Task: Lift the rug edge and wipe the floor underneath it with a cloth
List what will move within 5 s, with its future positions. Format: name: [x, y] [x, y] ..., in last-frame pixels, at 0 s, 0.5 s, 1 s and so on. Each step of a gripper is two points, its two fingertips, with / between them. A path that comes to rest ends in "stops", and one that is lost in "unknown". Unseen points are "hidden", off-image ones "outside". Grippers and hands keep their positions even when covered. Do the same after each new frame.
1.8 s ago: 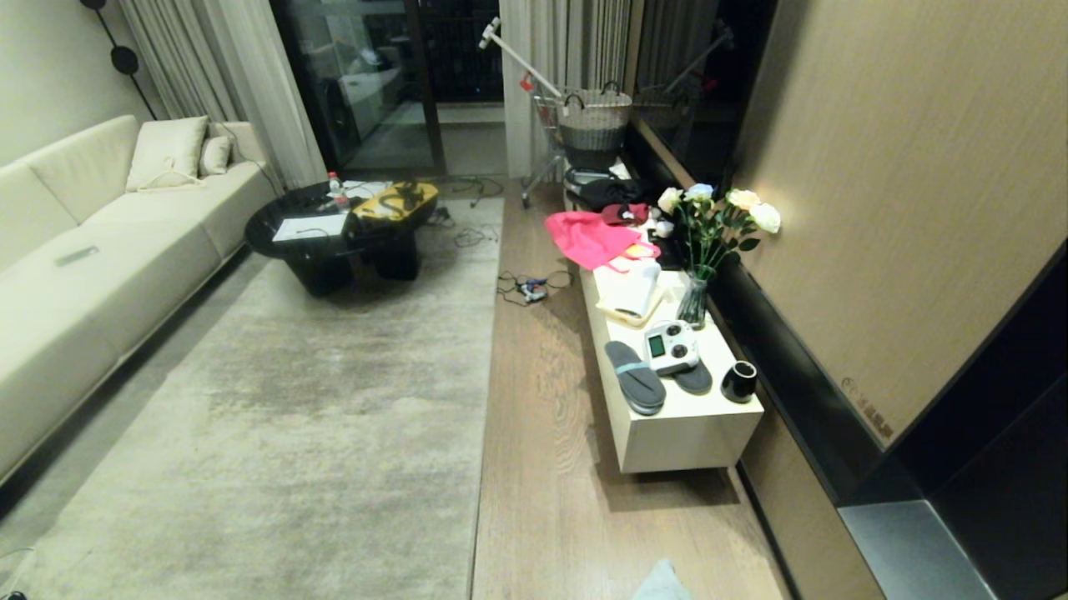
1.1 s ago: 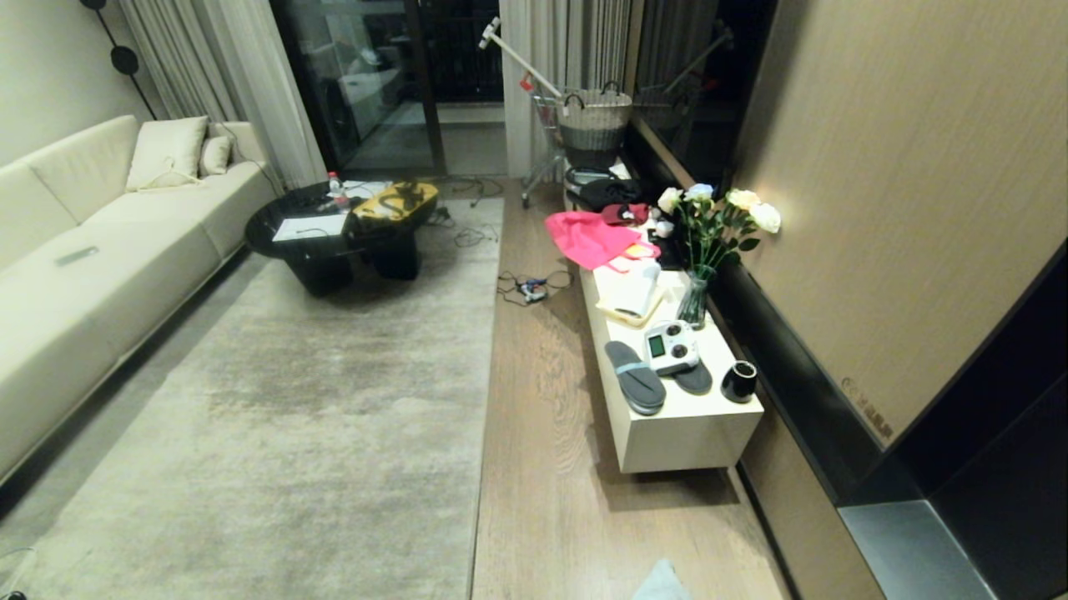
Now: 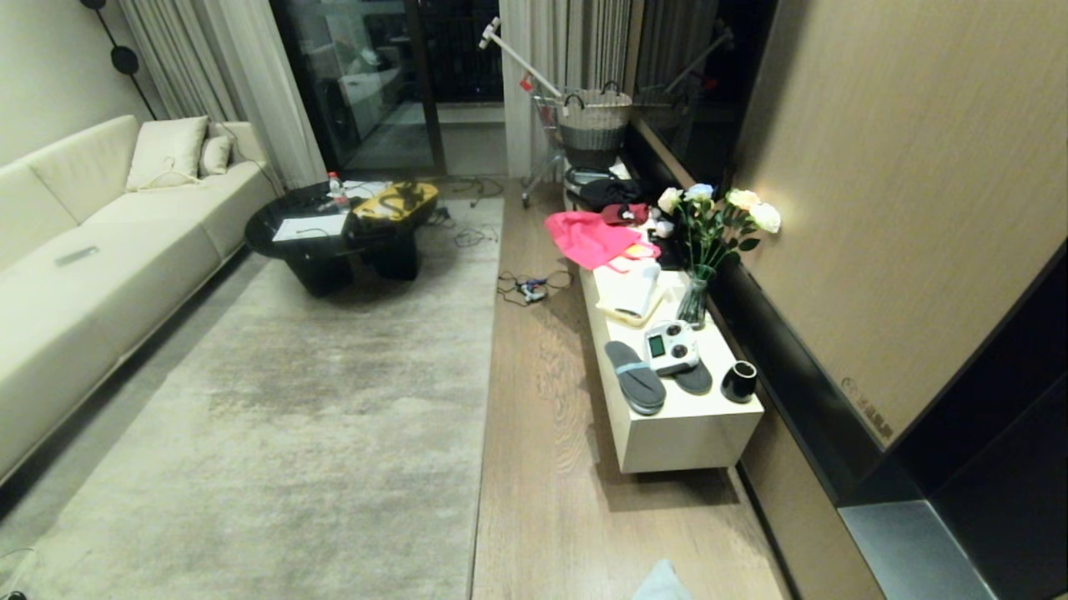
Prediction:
light blue cloth: [666, 595] [666, 595] [666, 593] [667, 588] [670, 584] [674, 576] [678, 567] [685, 558] [687, 553] stops

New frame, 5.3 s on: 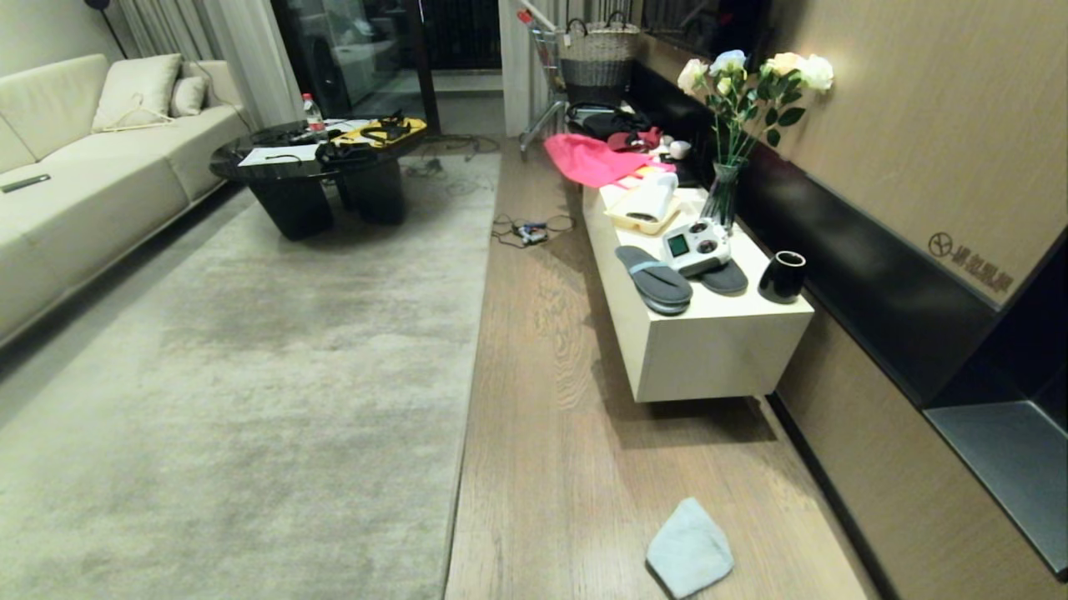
light blue cloth: [689, 548] [689, 547] [689, 547] [689, 547] [690, 545] [691, 527] [692, 502] [695, 479] [698, 455] [702, 435] [710, 414]

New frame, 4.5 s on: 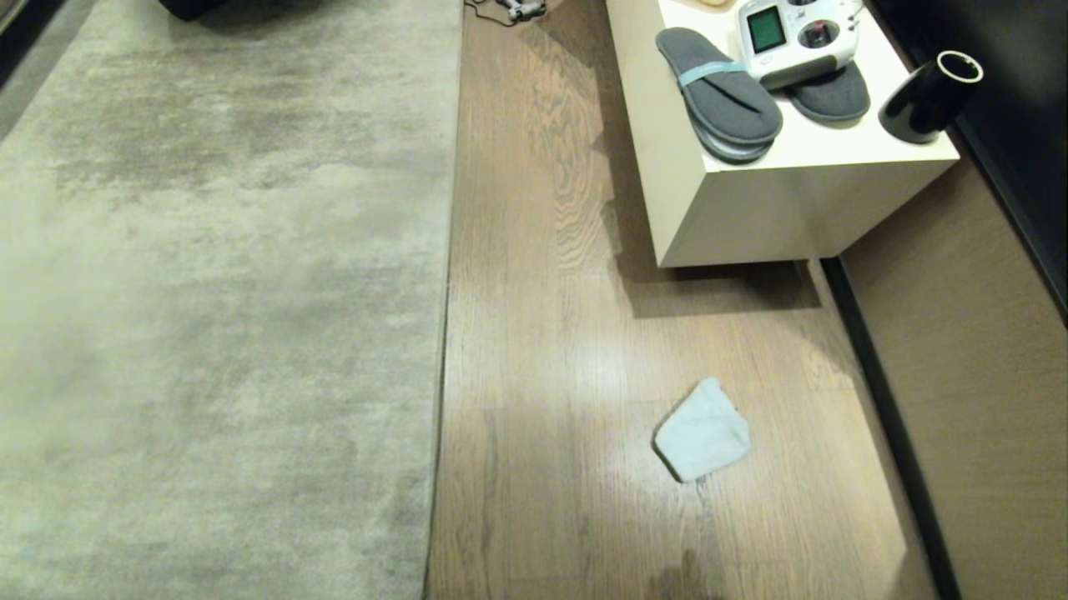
light blue cloth: [703, 433] [710, 412] [718, 391] [727, 370] [740, 351] [758, 332] [778, 316] [793, 306] stops

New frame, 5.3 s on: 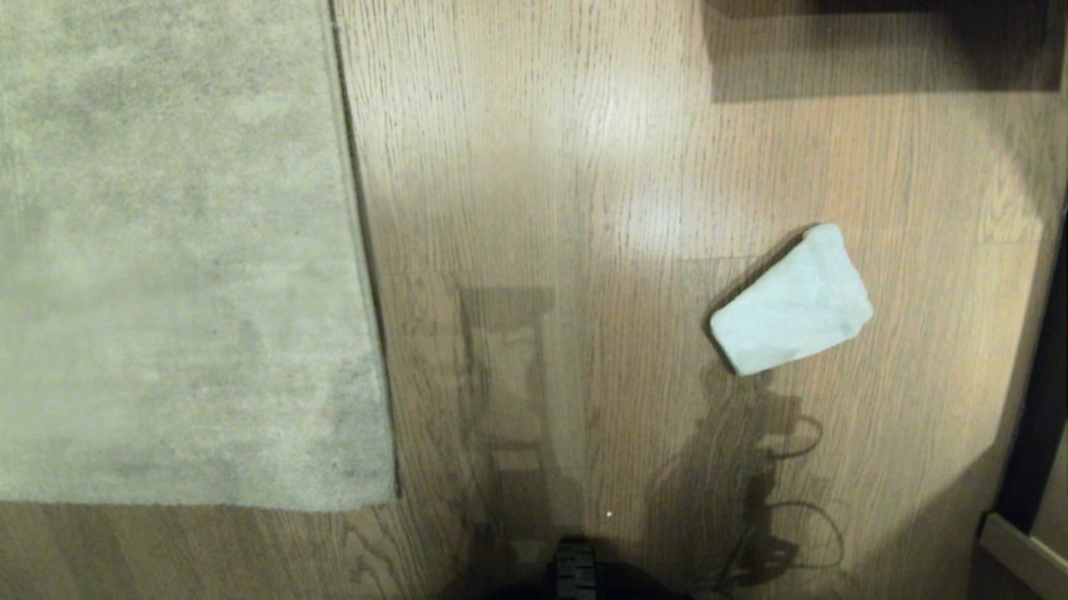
robot's right gripper: outside outside outside outside outside outside [1034, 442]/[1037, 441] [927, 360]/[928, 360] [872, 364]/[873, 363] [850, 374]/[852, 373] [822, 388]/[824, 388]

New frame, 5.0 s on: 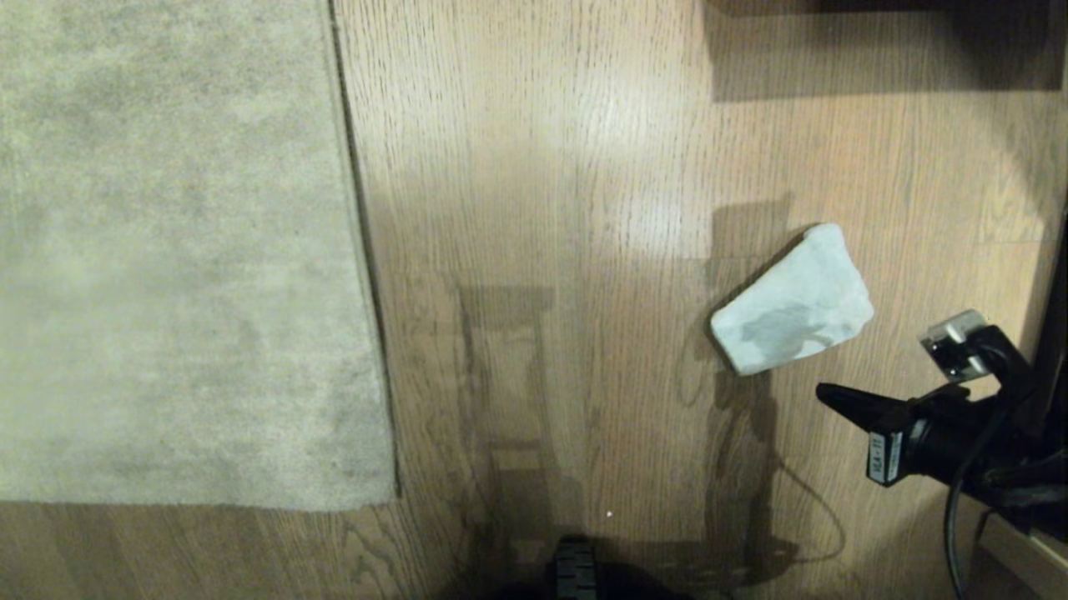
light blue cloth: [794, 305] [794, 305] [794, 305] [794, 305] [794, 305] [799, 304] [803, 298] [807, 293] [823, 282] [836, 273] [850, 265]
robot's right gripper: [822, 388]/[824, 388] [791, 364]/[823, 351] [758, 336]/[809, 316] [734, 341]/[790, 316] [746, 317]/[807, 296] [760, 302]/[824, 284] [753, 294]/[816, 277] [754, 284]/[816, 269] [774, 269]/[840, 254] [825, 251]/[900, 235] [864, 249]/[944, 232]

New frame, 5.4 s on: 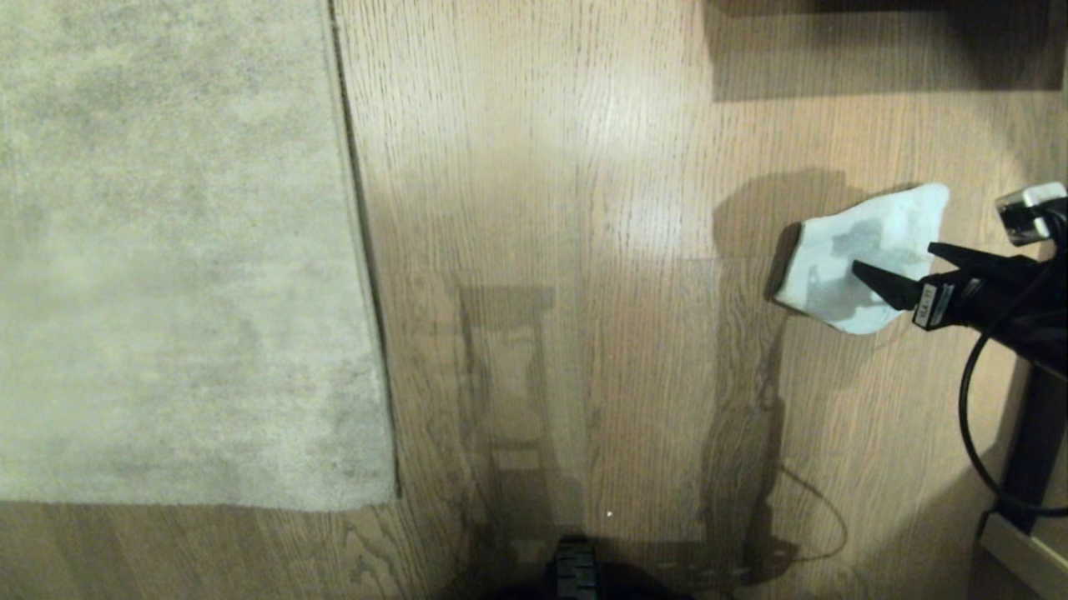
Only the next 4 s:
light blue cloth: [861, 258] [861, 258] [861, 258] [861, 258] [857, 261] [860, 263] [866, 265] [868, 258] [888, 253]
robot's right gripper: [863, 264]/[943, 246] [892, 247]/[980, 227] [900, 241]/[987, 225] [873, 260]/[952, 244] [851, 263]/[925, 246] [848, 266]/[916, 250] [870, 261]/[889, 256] [881, 252]/[884, 251] [907, 246]/[909, 246]

